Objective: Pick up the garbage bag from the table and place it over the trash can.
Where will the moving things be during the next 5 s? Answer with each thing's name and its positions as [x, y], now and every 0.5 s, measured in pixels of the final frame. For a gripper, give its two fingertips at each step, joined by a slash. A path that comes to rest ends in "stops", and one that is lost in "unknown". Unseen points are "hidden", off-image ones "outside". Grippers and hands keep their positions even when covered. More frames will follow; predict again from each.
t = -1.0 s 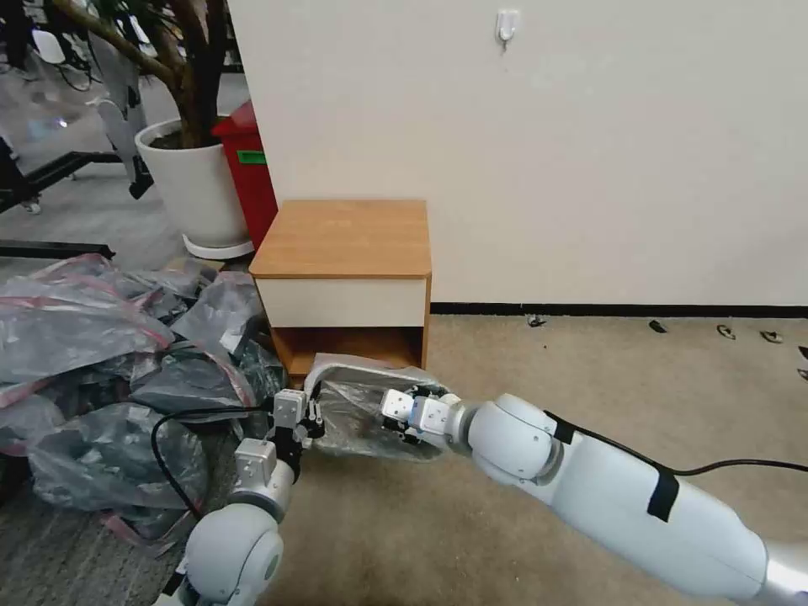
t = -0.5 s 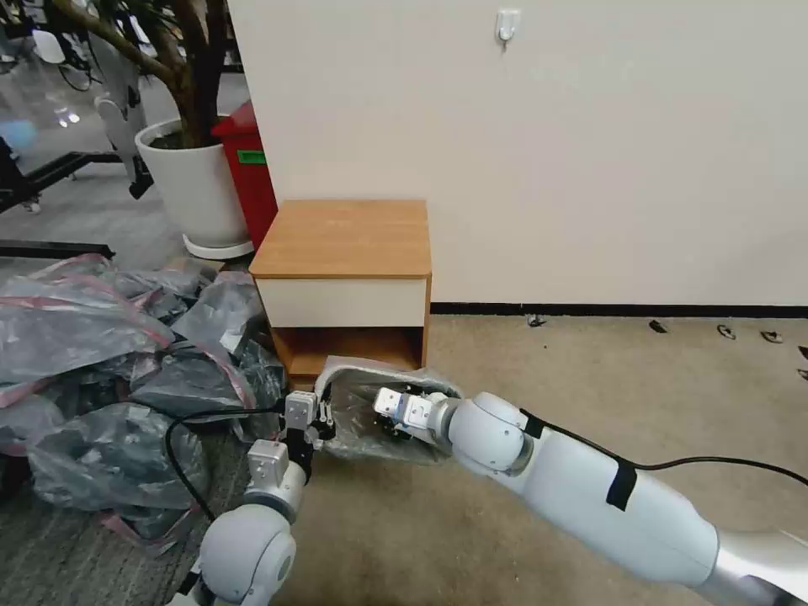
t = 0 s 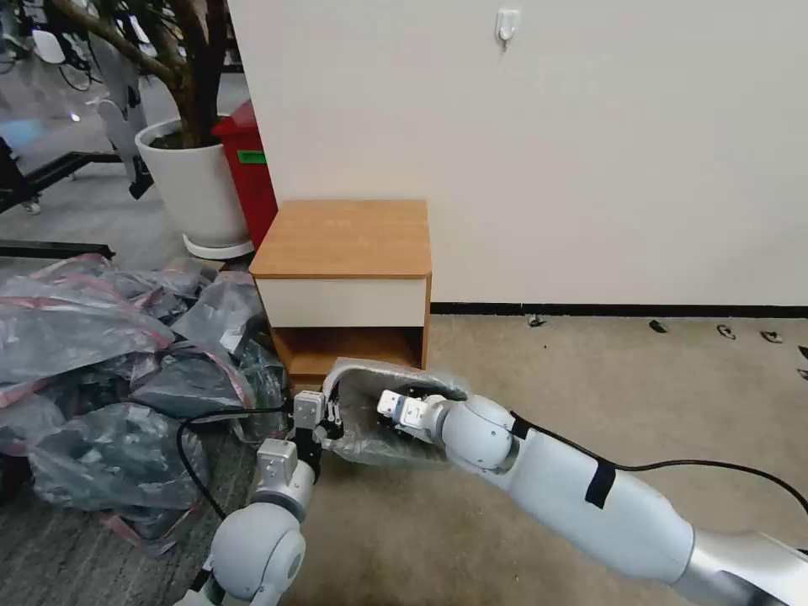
pale green trash can: [395, 414] [397, 419] [397, 419] [398, 419] [400, 425] [404, 435] [409, 456] stops
translucent gray garbage bag: [395, 413] [397, 417] [397, 417] [398, 418] [402, 424] [406, 432] [412, 448] [410, 444] stops
robot's left gripper: [336, 382]/[338, 382] [338, 384]/[339, 384] [338, 385]/[339, 385] [331, 380]/[332, 380] [326, 394]/[328, 394] [341, 430]/[343, 430] [346, 445]/[347, 444] [338, 447]/[350, 443] [323, 435]/[360, 423] [302, 422]/[351, 409] [179, 373]/[252, 366]
robot's right gripper: [388, 406]/[388, 407] [398, 410]/[398, 410] [397, 407]/[397, 407] [389, 408]/[389, 408] [443, 362]/[443, 362] [518, 292]/[495, 302] [549, 292]/[491, 314] [552, 295]/[489, 318] [553, 298]/[490, 319] [576, 296]/[510, 313] [596, 323]/[525, 335]

